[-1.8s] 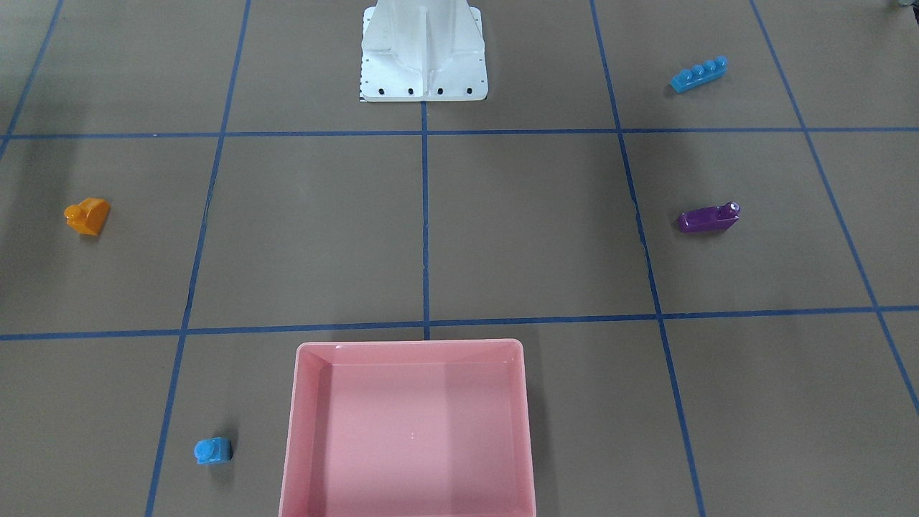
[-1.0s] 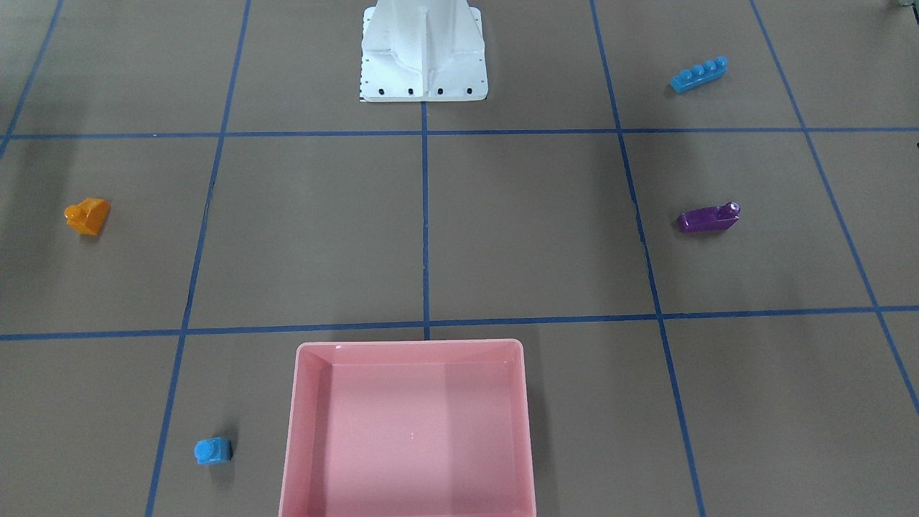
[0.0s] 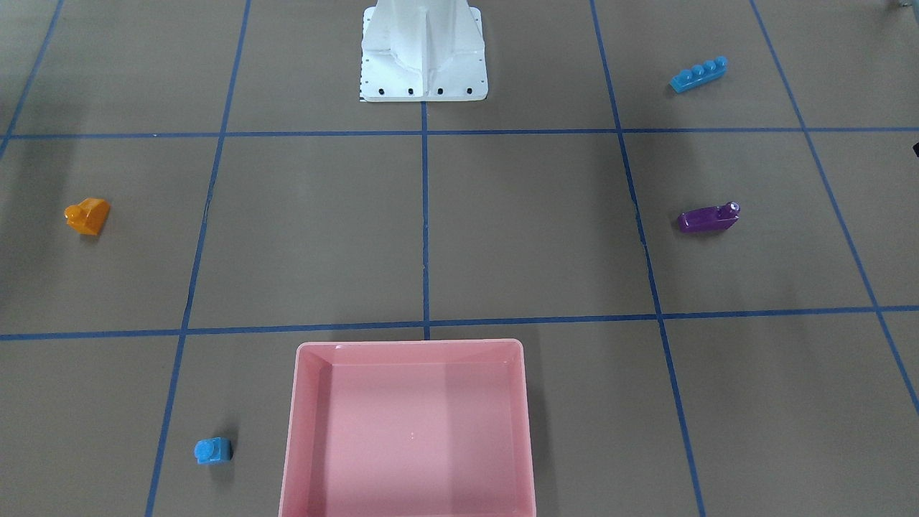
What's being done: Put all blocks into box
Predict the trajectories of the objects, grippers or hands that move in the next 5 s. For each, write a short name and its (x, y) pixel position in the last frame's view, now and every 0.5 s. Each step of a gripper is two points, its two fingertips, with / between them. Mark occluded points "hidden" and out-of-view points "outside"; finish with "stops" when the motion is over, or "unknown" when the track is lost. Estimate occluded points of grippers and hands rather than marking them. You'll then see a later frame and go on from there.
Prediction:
orange block: (88, 217) (88, 217) (88, 217) (88, 217) (95, 221) (111, 230) (127, 239) (225, 302) (323, 364) (373, 389) (389, 389)
robot's left gripper: outside outside/(885, 165) (883, 202)/(828, 186) (833, 211)/(780, 193) (799, 217)/(748, 196) (771, 223)/(726, 193) (743, 219)/(709, 183) (730, 221)/(701, 184) (721, 221)/(694, 185) (714, 229)/(689, 195) (717, 228)/(692, 195)
robot's right gripper: outside outside (55, 227)/outside (100, 225)/(48, 228) (109, 223)/(58, 224) (110, 224)/(85, 223) (139, 244)/(120, 243) (241, 315)/(217, 311) (353, 390)/(331, 383) (387, 398)/(365, 391) (397, 387)/(376, 381)

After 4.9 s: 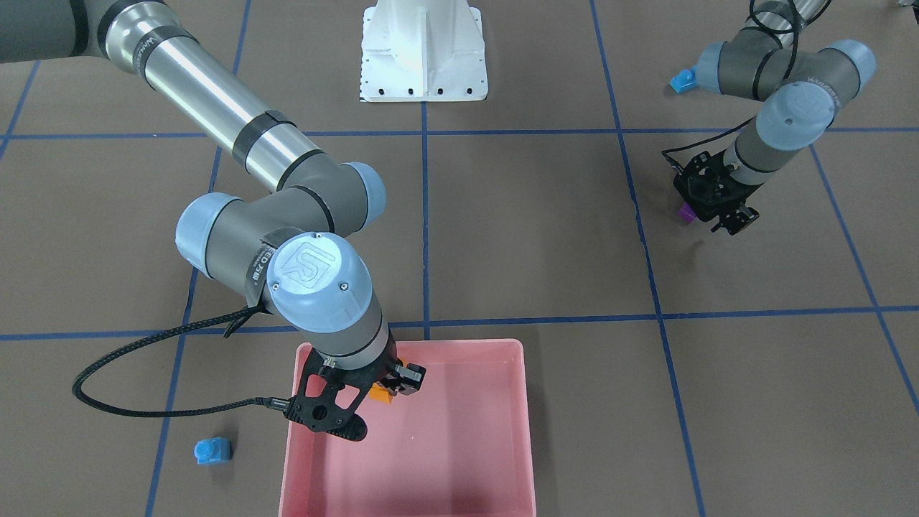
orange block: (383, 385) (413, 405) (425, 411) stops
purple block: (705, 208) (710, 206) (677, 240) (622, 295) (572, 346) (524, 395) (477, 444) stops
small blue block: (213, 451) (213, 451) (213, 451) (213, 451) (213, 451) (213, 451) (213, 451) (245, 442) (277, 433) (311, 422) (348, 408)
robot's left gripper: (716, 229)/(690, 196) (719, 220)/(701, 197) (709, 219)/(696, 206) (635, 289)/(616, 277) (569, 391)/(544, 382) (523, 436)/(497, 430) (490, 442)/(461, 436) (501, 438)/(428, 423) (574, 380)/(504, 362) (699, 275)/(643, 252) (778, 189)/(728, 168)
robot's right gripper: (395, 390)/(374, 383) (406, 387)/(371, 376) (360, 416)/(299, 398) (246, 446)/(186, 429) (211, 471)/(152, 455) (223, 467)/(165, 452) (237, 459)/(181, 445) (225, 454)/(203, 449) (233, 450)/(210, 444) (352, 413)/(329, 406) (412, 380)/(365, 369)

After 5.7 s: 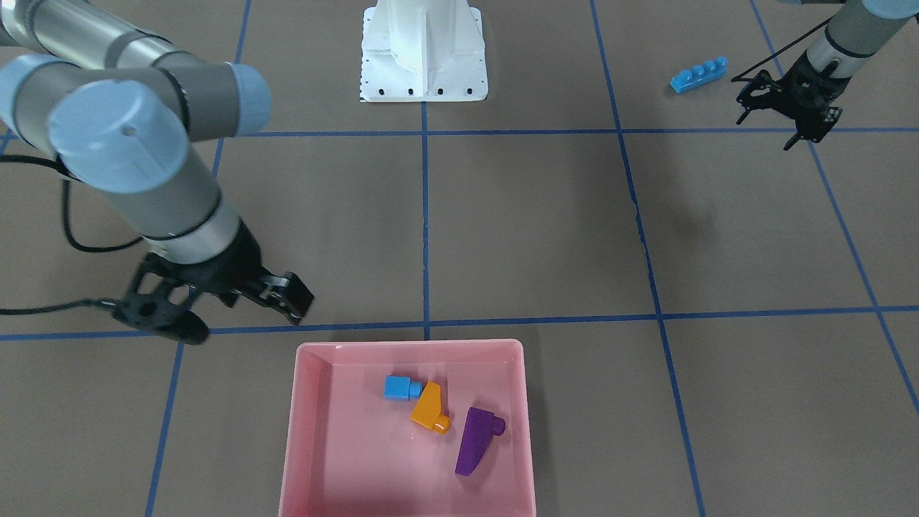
long blue block: (698, 75) (698, 75) (698, 75) (698, 75) (698, 75) (694, 77) (656, 101) (618, 126) (570, 186) (505, 307) (462, 385)
robot's left gripper: (773, 140)/(732, 117) (734, 124)/(697, 100) (708, 109)/(673, 87) (711, 90)/(678, 69) (708, 86)/(677, 65) (703, 86)/(681, 72) (676, 74)/(664, 65) (620, 112)/(606, 103) (584, 183)/(564, 175) (520, 303)/(495, 298) (464, 404)/(438, 402)
robot's right gripper: (221, 277)/(160, 266) (97, 210)/(32, 208) (60, 192)/outside (27, 178)/outside (6, 147)/outside outside outside outside outside outside outside

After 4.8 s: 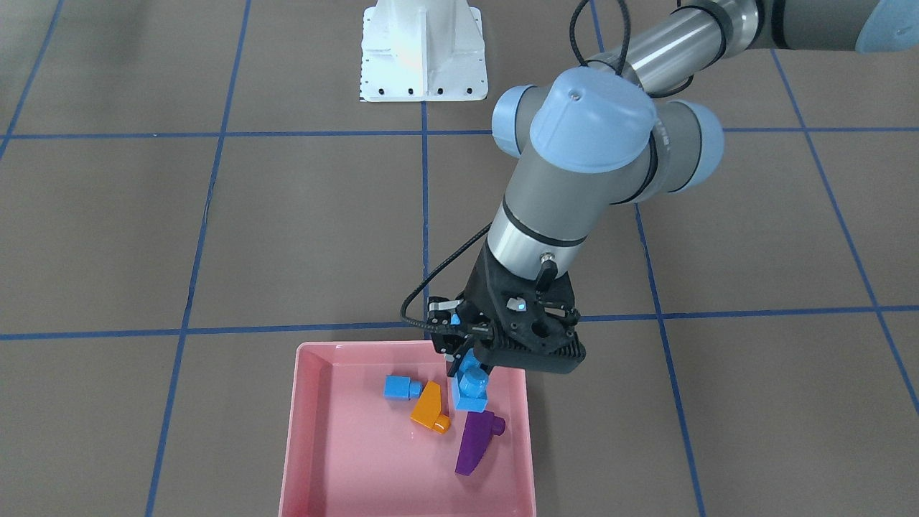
orange block: (429, 409) (429, 408) (430, 401) (432, 386) stops
small blue block: (402, 388) (402, 388) (397, 385) (385, 379) (385, 379) (386, 379) (388, 379) (393, 377) stops
long blue block: (471, 371) (453, 401) (438, 433) (431, 465) stops
green block: hidden hidden hidden hidden hidden hidden (344, 402) (331, 429) (326, 438) stops
robot's left gripper: (482, 372)/(456, 369) (462, 411)/(427, 408) (472, 393)/(402, 384) (552, 341)/(488, 331) (687, 309)/(628, 296) (839, 302)/(773, 284) (917, 276)/(850, 258) outside/(889, 226) outside/(916, 212) outside outside
robot's right gripper: outside outside outside outside (149, 322)/(126, 317) (302, 386)/(280, 379) (371, 398)/(343, 391) (302, 381)/(242, 365) (62, 305)/(4, 299) outside outside

